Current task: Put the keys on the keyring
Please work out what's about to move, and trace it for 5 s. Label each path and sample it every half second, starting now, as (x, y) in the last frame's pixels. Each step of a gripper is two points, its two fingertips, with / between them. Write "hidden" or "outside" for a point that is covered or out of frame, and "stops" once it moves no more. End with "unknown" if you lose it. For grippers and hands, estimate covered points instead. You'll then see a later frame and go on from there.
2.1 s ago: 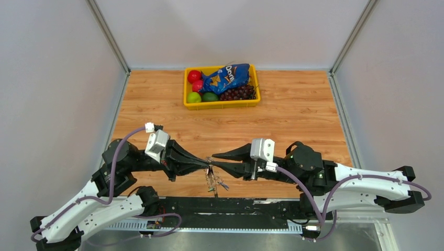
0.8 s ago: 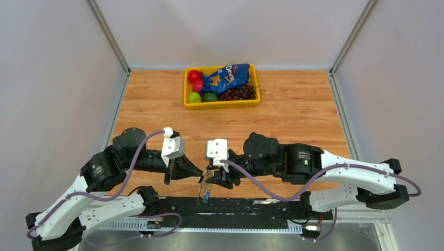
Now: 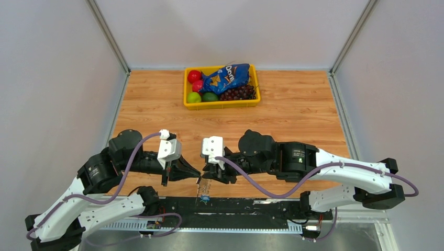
large metal keyring with keys: (204, 187) (206, 185) (203, 184) (205, 182) (207, 179) (208, 178) (210, 177) (211, 177) (212, 181) (210, 187) (211, 189)
robot's left gripper: (201, 175)/(201, 175) (200, 175)/(200, 175) (199, 172)/(199, 176) (202, 169)/(201, 174) (201, 167)/(201, 170) (203, 167)/(203, 167) (203, 167)/(203, 167) (204, 168)/(204, 168) (204, 170)/(204, 170) (206, 173)/(206, 173) (210, 171)/(210, 171)
robot's right gripper: (203, 175)/(203, 169) (201, 173)/(201, 173) (201, 171)/(201, 171) (203, 168)/(203, 168) (205, 165)/(205, 165) (206, 166)/(206, 166) (206, 166)/(206, 166) (206, 169)/(206, 169) (203, 172)/(203, 172) (204, 176)/(204, 176) (204, 176)/(204, 176)

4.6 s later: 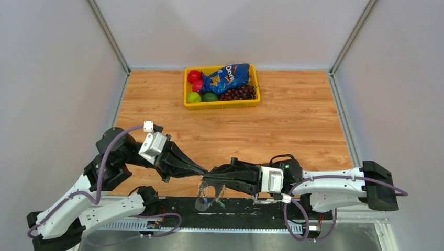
large metal keyring with keys: (210, 189) (211, 189) (213, 182) (216, 182) (216, 179) (212, 179) (213, 178) (211, 177) stops
robot's left gripper: (208, 172)/(208, 172) (210, 170)/(210, 170) (210, 160)/(207, 173) (207, 152)/(203, 174) (204, 153)/(201, 173) (206, 157)/(203, 170) (206, 160)/(204, 168) (205, 162)/(204, 168) (206, 163)/(205, 167) (205, 164)/(205, 165) (206, 161)/(206, 161)
robot's right gripper: (204, 177)/(204, 177) (205, 175)/(205, 175) (210, 174)/(210, 174) (213, 173)/(213, 173) (211, 167)/(211, 167) (208, 166)/(208, 166) (208, 165)/(208, 165) (207, 163)/(207, 163) (205, 163)/(205, 163) (204, 163)/(204, 163) (205, 159)/(205, 159)

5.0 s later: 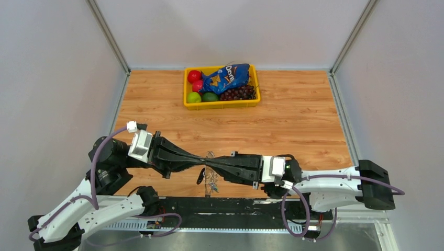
large metal keyring with keys: (210, 175) (210, 170) (210, 167) (212, 173) (212, 179) (212, 181) (210, 182) (208, 180) (208, 178) (214, 174) (220, 168)
robot's left gripper: (206, 161)/(206, 161) (207, 157)/(207, 157) (210, 152)/(210, 152) (210, 162)/(210, 162) (209, 169)/(209, 169) (208, 171)/(208, 171) (208, 171)/(208, 171) (205, 172)/(205, 172) (201, 172)/(201, 172) (199, 161)/(199, 168) (202, 153)/(203, 161)
robot's right gripper: (205, 159)/(205, 159) (215, 154)/(220, 140) (220, 147)/(227, 132) (222, 174)/(224, 161) (217, 173)/(218, 165) (211, 172)/(211, 165) (209, 170)/(209, 167) (207, 168)/(207, 167) (203, 166)/(203, 166) (214, 159)/(214, 159) (219, 153)/(219, 153)

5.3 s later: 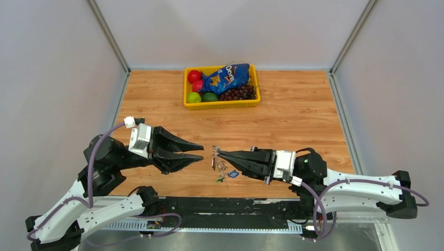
large metal keyring with keys: (221, 166) (216, 170) (214, 169) (214, 172) (216, 173) (219, 174) (217, 174) (214, 174) (211, 174) (212, 174) (216, 175)
robot's left gripper: (204, 147)/(204, 156) (209, 148)/(207, 157) (209, 151)/(208, 158) (208, 151)/(207, 157) (211, 151)/(210, 156) (211, 152)/(210, 156) (203, 152)/(201, 163) (207, 154)/(205, 164) (206, 161)/(206, 161) (209, 163)/(209, 163) (207, 165)/(207, 165)
robot's right gripper: (218, 154)/(218, 154) (215, 155)/(215, 155) (215, 153)/(215, 153) (215, 155)/(215, 155) (217, 161)/(217, 161) (216, 163)/(216, 163) (220, 160)/(220, 160) (212, 161)/(212, 161) (211, 160)/(211, 160) (210, 161)/(210, 161) (208, 163)/(208, 163)

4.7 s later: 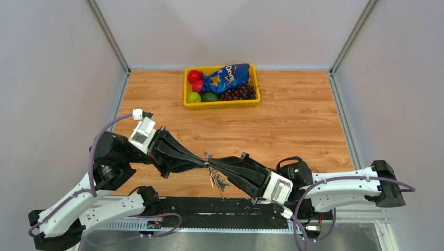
large metal keyring with keys: (215, 174) (216, 175) (215, 178) (229, 181) (219, 193) (220, 198) (222, 198) (226, 199) (232, 192) (236, 165) (231, 148)
robot's left gripper: (208, 164)/(208, 164) (208, 164)/(208, 164) (213, 153)/(209, 168) (212, 150)/(207, 171) (221, 155)/(212, 180) (226, 166)/(212, 189) (218, 179)/(214, 184) (215, 184)/(215, 184) (223, 177)/(223, 177) (232, 147)/(232, 147) (224, 133)/(224, 133)
robot's right gripper: (209, 162)/(209, 162) (208, 164)/(208, 164) (213, 164)/(213, 164) (227, 166)/(227, 166) (223, 179)/(223, 179) (215, 186)/(215, 186) (215, 186)/(215, 186) (218, 185)/(218, 185) (246, 173)/(247, 161) (252, 144)/(259, 132) (241, 142)/(253, 133)

